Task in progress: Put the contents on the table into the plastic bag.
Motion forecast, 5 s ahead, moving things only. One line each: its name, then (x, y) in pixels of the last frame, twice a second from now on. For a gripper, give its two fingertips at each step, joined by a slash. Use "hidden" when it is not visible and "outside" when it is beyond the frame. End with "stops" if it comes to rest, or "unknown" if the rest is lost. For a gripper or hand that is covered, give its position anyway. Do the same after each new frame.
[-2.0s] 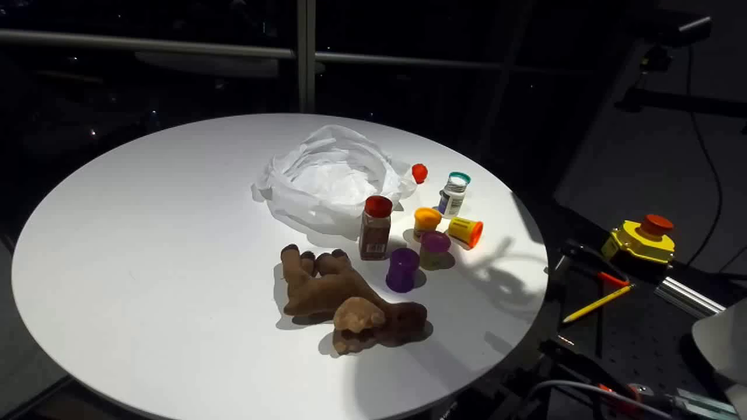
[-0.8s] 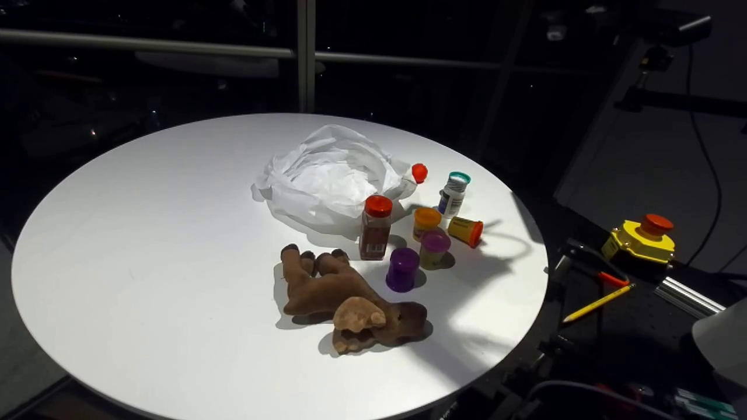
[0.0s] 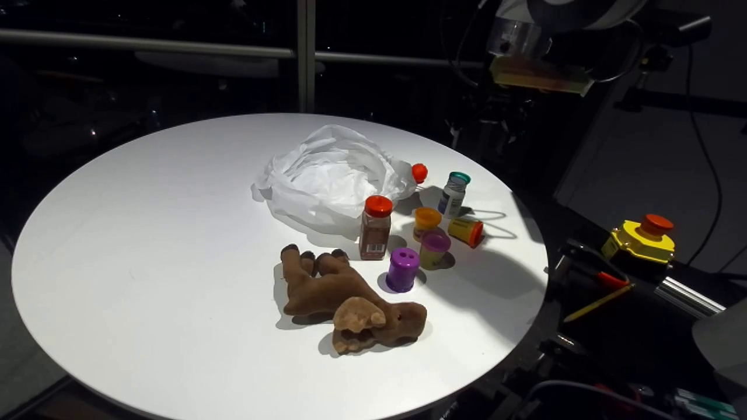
play-dough tub with teal lid: (458, 186) (458, 186) (458, 186) (458, 186) (458, 179) (452, 153) (411, 130) (375, 130) (347, 145) (340, 161) (338, 165)
gripper: (498, 151)/(457, 148) (497, 167)/(458, 164) (484, 183)/(446, 179) (475, 181)/(439, 174) (467, 181)/(446, 176) (473, 140)/(453, 133) (435, 102)/(412, 94) (377, 132)/(354, 128) (359, 138)/(337, 136) (351, 158)/(330, 157) (357, 138)/(320, 134)

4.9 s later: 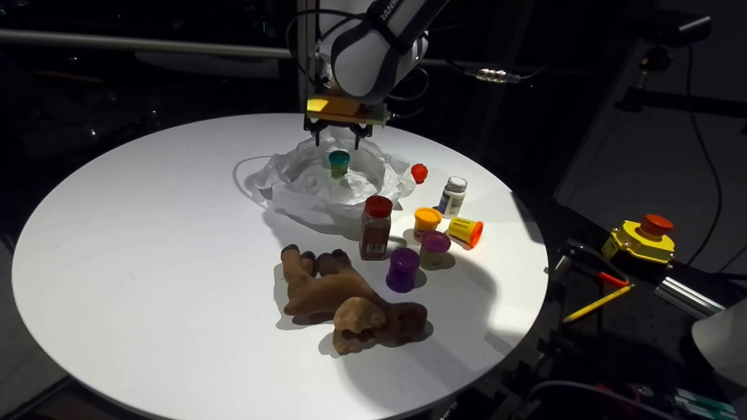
white pill bottle: (452, 198) (452, 198) (452, 198) (452, 198) (452, 198) (452, 198) (452, 198) (451, 198) (449, 197) (448, 190) (456, 162)
gripper: (355, 145)/(320, 142) (390, 126)/(349, 122) (476, 134)/(430, 131) (525, 156)/(481, 154) (505, 170)/(463, 168) (483, 181)/(443, 179) (475, 187)/(435, 184) (474, 185)/(434, 182) (462, 189)/(441, 188) (460, 189)/(443, 187) (465, 182)/(448, 182)

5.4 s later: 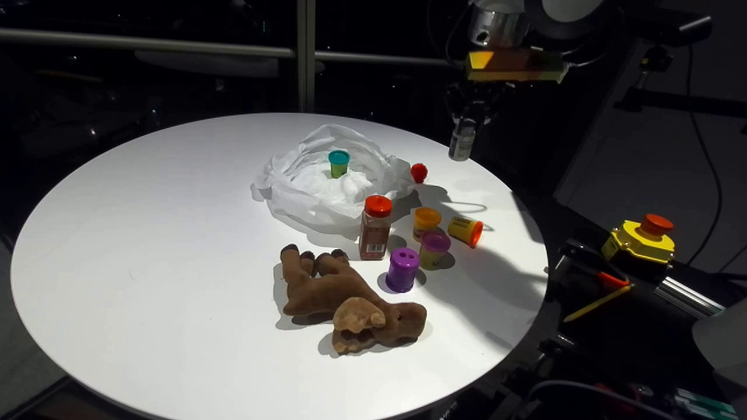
white pill bottle: (462, 140) (411, 113) (371, 144) (374, 155) (376, 163) stops
gripper: (475, 130)/(459, 130) (425, 99)/(406, 97) (386, 133)/(367, 132) (374, 158)/(357, 158) (392, 152)/(372, 152) (398, 112)/(359, 106) (450, 109)/(404, 108) (460, 114)/(413, 114) (451, 151)/(406, 154) (463, 180)/(420, 187) (453, 201)/(412, 206)

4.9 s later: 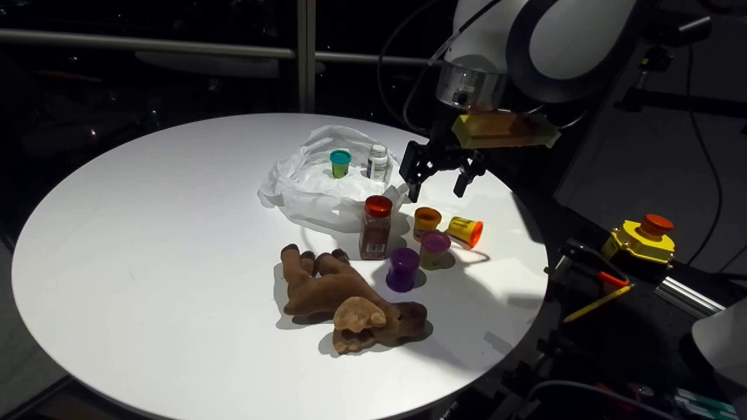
play-dough tub with light orange lid: (426, 224) (426, 224) (427, 219) (417, 181) (370, 150) (345, 150) (331, 158) (317, 166) stops
gripper: (455, 194)/(414, 200) (451, 216)/(412, 221) (440, 219)/(418, 221) (435, 185)/(412, 184) (383, 139)/(359, 133) (344, 164)/(321, 161) (326, 167)/(304, 164) (342, 146)/(302, 138) (388, 158)/(343, 156) (422, 182)/(370, 183) (411, 194)/(358, 193)

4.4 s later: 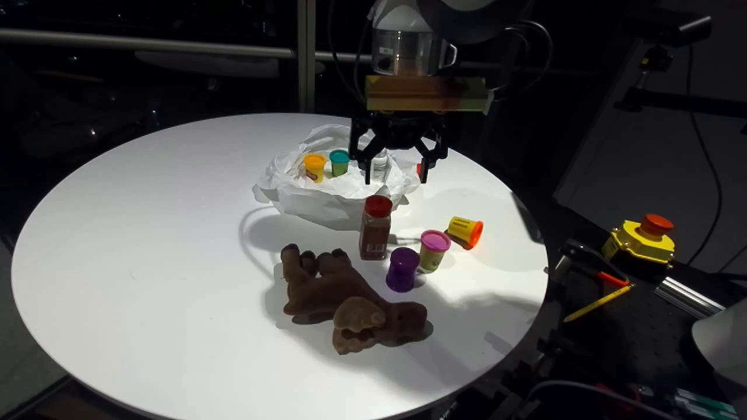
spice jar with red cap: (375, 229) (375, 229) (375, 229) (375, 218) (372, 185) (347, 134) (355, 149) (362, 156) (363, 161) stops
gripper: (421, 180)/(370, 182) (413, 191)/(360, 189) (400, 210)/(355, 209) (391, 212)/(364, 212) (387, 167)/(360, 165) (358, 114)/(335, 104) (366, 141)/(347, 133) (373, 150)/(356, 142) (374, 155)/(355, 146) (396, 144)/(358, 131) (443, 147)/(394, 140)

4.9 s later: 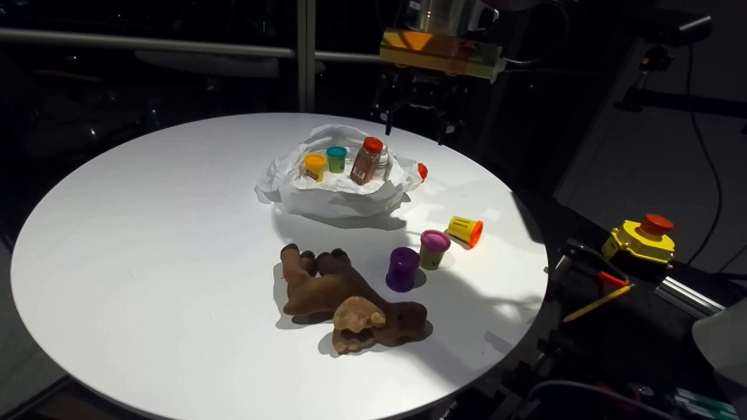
play-dough tub with pink lid: (433, 251) (433, 251) (433, 251) (433, 251) (434, 250) (420, 234) (386, 200) (353, 165) (336, 157) (332, 171) (331, 176)
gripper: (438, 142)/(390, 133) (455, 188)/(404, 189) (469, 223)/(420, 231) (463, 234)/(415, 233) (458, 244)/(413, 243) (448, 246)/(422, 245) (436, 198)/(409, 196) (365, 145)/(339, 138) (341, 173)/(318, 167) (345, 181)/(320, 173) (367, 149)/(327, 137)

